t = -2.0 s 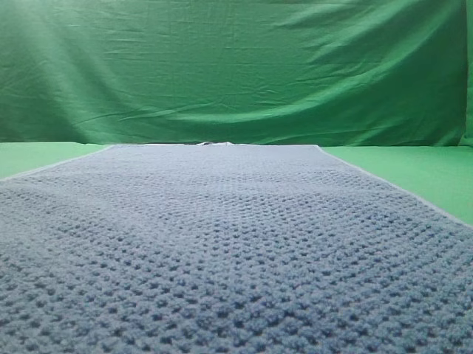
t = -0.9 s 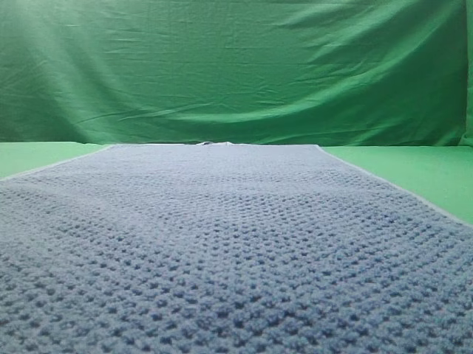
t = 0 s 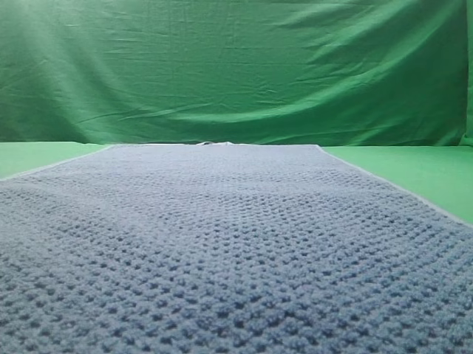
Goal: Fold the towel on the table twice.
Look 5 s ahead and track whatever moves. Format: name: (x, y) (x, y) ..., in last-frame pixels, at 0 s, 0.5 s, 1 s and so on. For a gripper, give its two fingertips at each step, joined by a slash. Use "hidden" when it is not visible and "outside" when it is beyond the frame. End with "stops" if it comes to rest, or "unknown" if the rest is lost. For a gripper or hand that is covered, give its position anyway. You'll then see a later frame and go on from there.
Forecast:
blue waffle-weave towel: (233, 247) (233, 247) (233, 247) (233, 247) (233, 247) (233, 247) (233, 247) (233, 247) (233, 247) (232, 238) (232, 226)
left gripper: outside outside outside outside outside outside (7, 146)/(56, 145) (6, 159)/(61, 158) (5, 172)/(66, 172) (23, 154)/(71, 154) (45, 126)/(76, 127)
right gripper: outside outside outside outside outside outside (316, 147)/(394, 149) (313, 159)/(390, 161) (309, 171)/(386, 173) (314, 149)/(372, 149) (320, 116)/(356, 116)

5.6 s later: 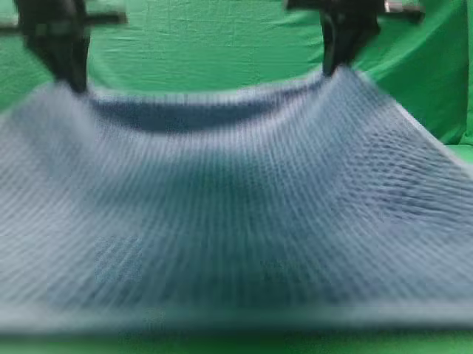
blue waffle-weave towel: (231, 210) (227, 158) (224, 105) (223, 65) (227, 77) (231, 104) (233, 142) (231, 163) (231, 170) (231, 174) (231, 177)
left gripper: (75, 90)/(82, 91) outside outside outside outside outside (14, 69)/(26, 66) (69, 113)/(79, 112) (78, 129)/(87, 130) outside outside
right gripper: (327, 74)/(336, 73) outside outside outside outside outside (409, 63)/(421, 63) (374, 110)/(383, 109) (361, 129)/(370, 128) outside outside

